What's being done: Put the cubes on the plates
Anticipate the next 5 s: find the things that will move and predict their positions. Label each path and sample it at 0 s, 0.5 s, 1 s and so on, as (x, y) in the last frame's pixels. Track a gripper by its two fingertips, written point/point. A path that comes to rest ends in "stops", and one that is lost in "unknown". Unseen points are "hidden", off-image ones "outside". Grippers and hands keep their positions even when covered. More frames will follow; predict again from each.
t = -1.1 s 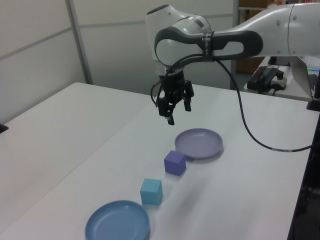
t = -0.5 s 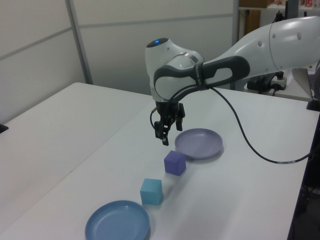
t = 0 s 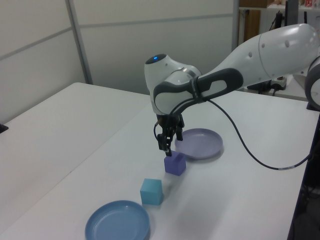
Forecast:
purple cube: (175, 163) (175, 163) (174, 161) (175, 150) (196, 130) (199, 140) stops
gripper: (180, 141)/(170, 155) (182, 149)/(173, 164) (182, 157)/(174, 168) (179, 144)/(171, 152) (202, 126)/(194, 134) (207, 129)/(195, 140) (202, 115)/(189, 127) (178, 136)/(167, 151) (160, 161)/(152, 180) (156, 176)/(149, 196) (155, 179)/(147, 199)

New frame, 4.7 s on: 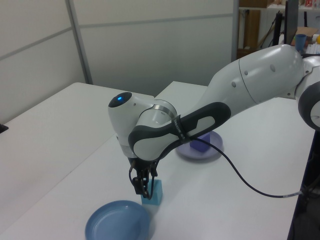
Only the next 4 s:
light blue cube: (151, 191) (152, 193) (146, 185) (138, 180) (129, 193) (124, 212) (125, 217) stops
gripper: (155, 177)/(148, 197) (155, 183)/(148, 203) (156, 188)/(151, 203) (144, 173)/(136, 185) (136, 191)/(127, 204) (132, 204)/(119, 225) (133, 186)/(117, 207) (162, 143)/(148, 159) (182, 122)/(167, 135)

